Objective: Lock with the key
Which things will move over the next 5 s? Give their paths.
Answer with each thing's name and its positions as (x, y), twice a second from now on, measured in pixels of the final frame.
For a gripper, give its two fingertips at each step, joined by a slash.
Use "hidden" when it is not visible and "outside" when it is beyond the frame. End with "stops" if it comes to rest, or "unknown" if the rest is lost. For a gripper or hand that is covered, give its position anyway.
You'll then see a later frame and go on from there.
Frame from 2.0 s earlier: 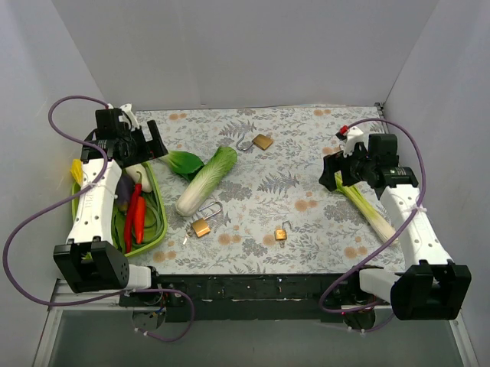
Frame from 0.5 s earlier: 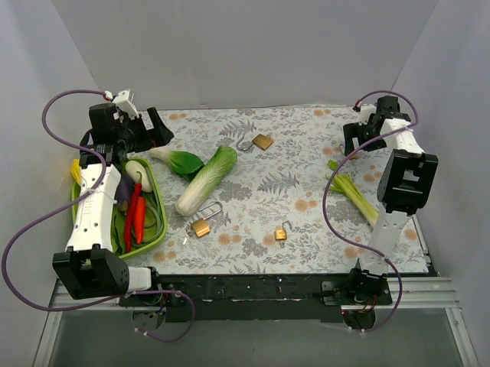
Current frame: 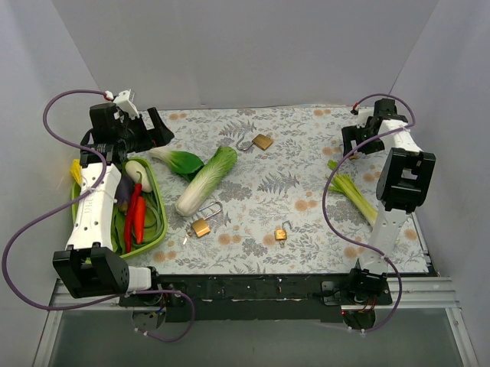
slim long-shackle brass padlock: (348, 153) (348, 153) (348, 153) (335, 142) (313, 124) (264, 211) (255, 232) (254, 235) (254, 230) (255, 217) (261, 206)
small silver key: hidden hidden hidden hidden hidden hidden hidden hidden hidden (270, 218) (277, 208)
robot's left gripper: (148, 140)/(173, 134) (148, 140)/(173, 134) (149, 141)/(173, 134) (153, 143)/(176, 136) (176, 147)/(192, 150) (211, 192)/(216, 216) (236, 210)/(236, 232) (251, 229)/(249, 242) (250, 235)/(250, 237) (248, 221)/(248, 222) (255, 211)/(255, 212)
robot's right gripper: (345, 157)/(365, 153) (345, 161)/(362, 158) (350, 158)/(360, 156) (351, 157)/(354, 156) (322, 131)/(326, 128) (273, 214)/(273, 211) (267, 235)/(266, 232) (265, 238)/(264, 235) (266, 241)/(263, 230) (282, 204)/(284, 184) (273, 212)/(272, 195)

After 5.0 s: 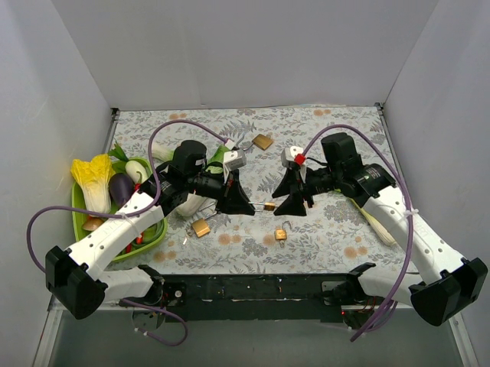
small silver key: (278, 207) hidden hidden hidden hidden hidden (268, 206) (268, 206) (268, 207) stops
robot's right gripper: (273, 212)/(271, 196) (269, 205)/(269, 204) (267, 204)/(267, 204) (267, 206)/(267, 206) (265, 209)/(265, 209) (266, 209)/(264, 203) (276, 207)/(275, 197) (271, 212)/(270, 203) (266, 211)/(266, 208) stops

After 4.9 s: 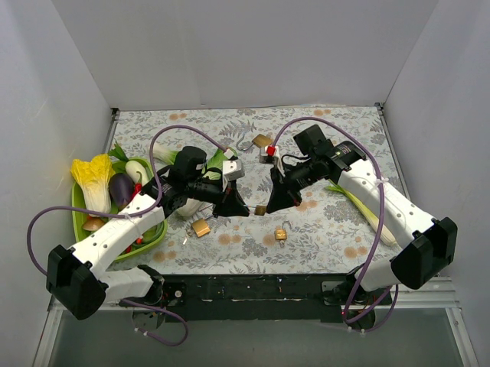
slim long-shackle brass padlock: (255, 209) (248, 206) (244, 201) (246, 196) (246, 196) (245, 198) (244, 204) (249, 205) (252, 206) hidden hidden
small silver key: (269, 210) (271, 211) hidden hidden hidden (343, 145) (343, 145) hidden (343, 145) stops
robot's left gripper: (250, 212)/(250, 214) (241, 208)/(242, 210) (240, 204)/(241, 206) (242, 200)/(243, 201) (242, 200)/(243, 201) (242, 201)/(242, 203) (240, 207)/(241, 208) (246, 210)/(246, 210) (247, 209)/(248, 209) (247, 207)/(247, 208) (219, 180)/(229, 179)
robot's right gripper: (266, 210)/(266, 210) (280, 208)/(280, 208) (333, 148)/(333, 148) (347, 140)/(347, 140) (346, 143)/(346, 143) (344, 146)/(347, 146) (341, 134)/(358, 132) (272, 189)/(276, 161) (256, 217)/(254, 194) (255, 204)/(255, 200) (284, 166)/(288, 160)

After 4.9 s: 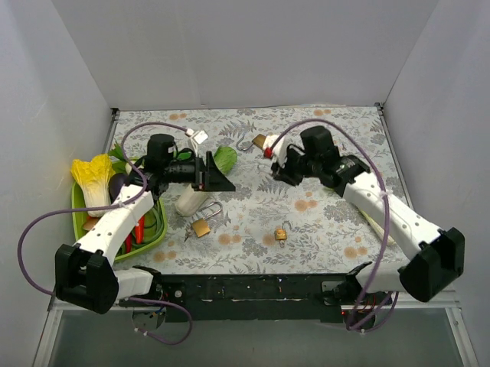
robot's left gripper: (226, 187)/(235, 187) (208, 161)/(223, 157) (208, 160)/(223, 156) (209, 163)/(223, 158) (208, 163)/(223, 158) (204, 164)/(219, 161) (203, 168)/(216, 165) (204, 168)/(216, 164) (202, 166)/(215, 159) (200, 168)/(214, 161) (198, 166)/(212, 160)
robot's right gripper: (274, 176)/(276, 170) (326, 147)/(331, 145) (329, 151)/(334, 150) (330, 151)/(336, 150) (325, 148)/(340, 146) (304, 148)/(318, 137) (281, 243)/(280, 224) (278, 240)/(283, 225) (269, 233)/(285, 223) (273, 240)/(290, 232) (273, 235)/(283, 229)

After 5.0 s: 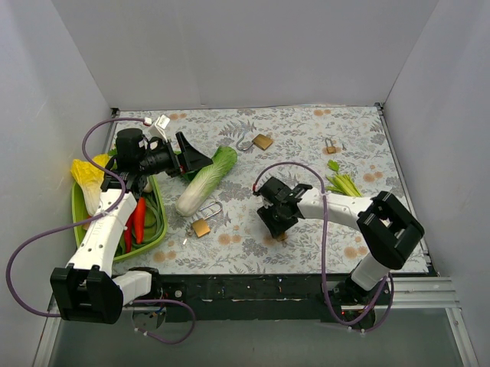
short-shackle brass padlock with key: (283, 232) (279, 235) hidden hidden (260, 225) (257, 236) (255, 240) (254, 241) (254, 239) (253, 232) (256, 212)
robot's left gripper: (197, 165)/(212, 160) (195, 164)/(210, 159) (195, 164)/(210, 159) (198, 173)/(212, 171) (201, 182)/(211, 199) (232, 205)/(228, 234) (247, 224)/(241, 243) (253, 235)/(251, 240) (251, 235)/(250, 237) (247, 233)/(247, 235) (251, 214)/(251, 216)
robot's right gripper: (273, 236)/(282, 229) (270, 246)/(282, 230) (273, 245)/(280, 235) (270, 245)/(274, 234) (263, 233)/(260, 220) (264, 249)/(257, 238) (261, 249)/(254, 239) (260, 249)/(253, 240) (261, 238)/(254, 225) (278, 193)/(279, 173) (278, 206)/(276, 183)

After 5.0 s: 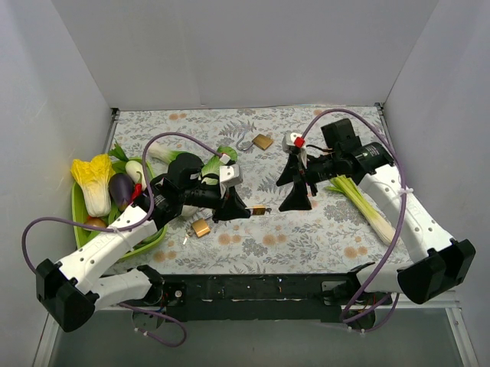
short-shackle brass padlock with key: (256, 210) (260, 207) (259, 207) (259, 205) (260, 204) (261, 204) (261, 205) (257, 202) (257, 201) stops
robot's left gripper: (251, 213)/(251, 215) (256, 211)/(256, 212) (249, 201)/(251, 208) (247, 205)/(248, 210) (253, 206)/(253, 208) (256, 206)/(257, 207) (258, 207)/(258, 208) (250, 202)/(250, 204) (248, 198)/(249, 206) (252, 197)/(252, 201) (252, 197)/(252, 198)
robot's right gripper: (278, 208)/(276, 185) (265, 219)/(261, 206) (262, 210)/(262, 209) (261, 209)/(261, 208) (262, 208)/(262, 207) (263, 209)/(263, 208) (262, 210)/(262, 209) (259, 206)/(259, 205) (261, 207)/(261, 206) (259, 205)/(258, 204) (262, 209)/(259, 197)

